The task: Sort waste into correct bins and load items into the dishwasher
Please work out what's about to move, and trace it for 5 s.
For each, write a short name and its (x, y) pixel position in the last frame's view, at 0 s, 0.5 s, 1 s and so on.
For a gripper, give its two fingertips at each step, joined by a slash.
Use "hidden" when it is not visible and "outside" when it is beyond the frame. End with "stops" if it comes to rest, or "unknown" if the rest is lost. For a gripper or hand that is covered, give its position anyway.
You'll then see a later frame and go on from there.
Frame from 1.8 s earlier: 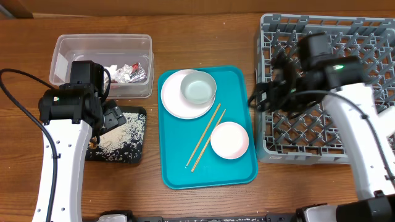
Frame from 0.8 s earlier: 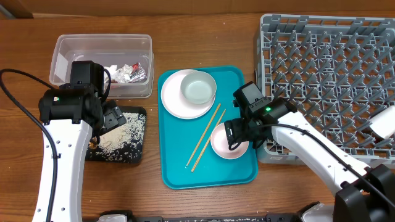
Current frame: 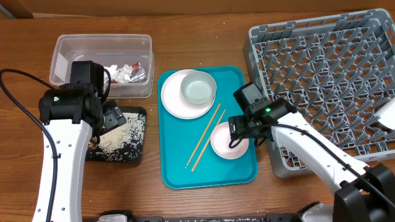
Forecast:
pink bowl: (230, 141) (230, 139) (233, 134) (235, 129) (235, 129) (235, 129) (237, 118) (239, 104) (324, 35) hidden hidden
robot's right gripper: (235, 130)/(261, 128) (239, 128)/(265, 125) (245, 122)/(271, 120) (249, 118)/(275, 117) (243, 134)/(262, 133) (244, 136)/(257, 137) (251, 138)/(251, 138) (260, 106)/(260, 106) (345, 41)/(345, 41) outside outside

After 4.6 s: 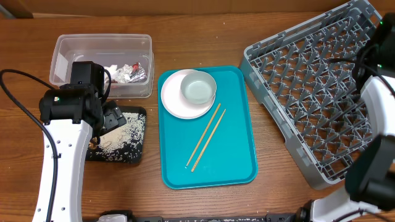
pink bowl: hidden (391, 65) (376, 69) hidden (360, 73) (361, 74) (363, 77) (367, 79) (370, 79) stops
robot's right gripper: outside outside (372, 81)/(378, 81) (359, 78)/(377, 83) (296, 112)/(310, 117) (285, 130)/(298, 135) (285, 123)/(290, 125) (284, 115)/(287, 116) (283, 106)/(286, 107) (283, 102)/(289, 104) (281, 112)/(290, 115)

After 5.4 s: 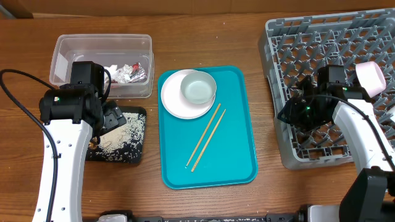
pink bowl: (371, 79) (368, 80) (364, 81) (363, 82) (363, 82) hidden (363, 83) (363, 83) (363, 83) (363, 83) hidden
grey dishwasher rack: (345, 87) (342, 88) (338, 90) stops
pale grey bowl: (198, 88) (198, 88) (198, 88) (198, 88) (198, 88) (198, 88) (198, 88) (198, 90) (203, 92) (226, 63) (289, 18)
robot's right gripper: (278, 118)/(286, 121) (276, 122)/(284, 124) (270, 127)/(277, 129) (268, 127)/(277, 130) (275, 112)/(289, 116) (243, 78)/(261, 76) (209, 92)/(225, 91) (212, 94)/(221, 94) (219, 97)/(219, 97) (235, 60)/(235, 60) (317, 14)/(317, 14)

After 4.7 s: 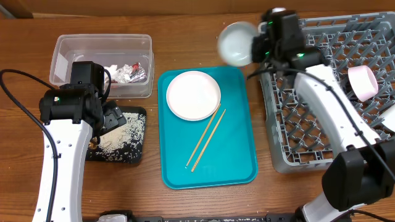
pale grey bowl: (239, 44) (322, 1) hidden (365, 42) (343, 49) hidden (338, 51) stops
robot's right gripper: (265, 41)/(265, 41) (360, 2)/(361, 2) outside (376, 49)/(376, 49) (336, 57)/(346, 57) (322, 43)/(347, 43) (229, 77)/(247, 74) (205, 94)/(224, 91) (212, 97)/(220, 97) (217, 98)/(220, 98) (218, 99)/(218, 99)

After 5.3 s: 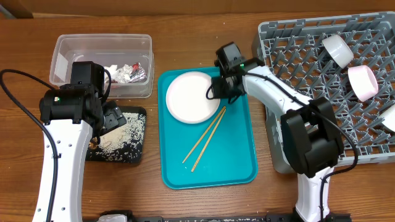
pale pink plate: (193, 97) (230, 38) hidden hidden (322, 51) hidden hidden (315, 50) stops
robot's right gripper: (218, 93)/(219, 93) (265, 38)/(266, 38) (363, 33)/(363, 33) (349, 51)/(349, 51) (327, 54)/(327, 54) (302, 53)/(323, 59) (230, 108)/(248, 111) (208, 148)/(222, 150) (207, 123)/(222, 125) (202, 138)/(218, 139) (208, 136)/(223, 139)

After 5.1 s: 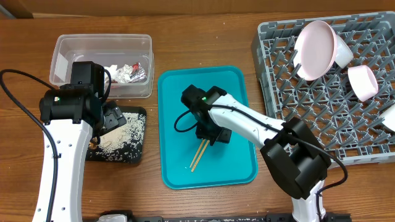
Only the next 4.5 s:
wooden chopstick: (209, 141) (211, 142) (223, 132) (257, 103) (286, 99) hidden hidden hidden hidden hidden
robot's right gripper: (210, 136)/(224, 139) (215, 138)/(217, 139) (223, 138)/(224, 138) (258, 91)/(258, 91) (290, 89)/(290, 89) (281, 100)/(285, 100) (278, 100)/(288, 99) (227, 97)/(240, 96) (196, 120)/(224, 123) (202, 127)/(229, 131)

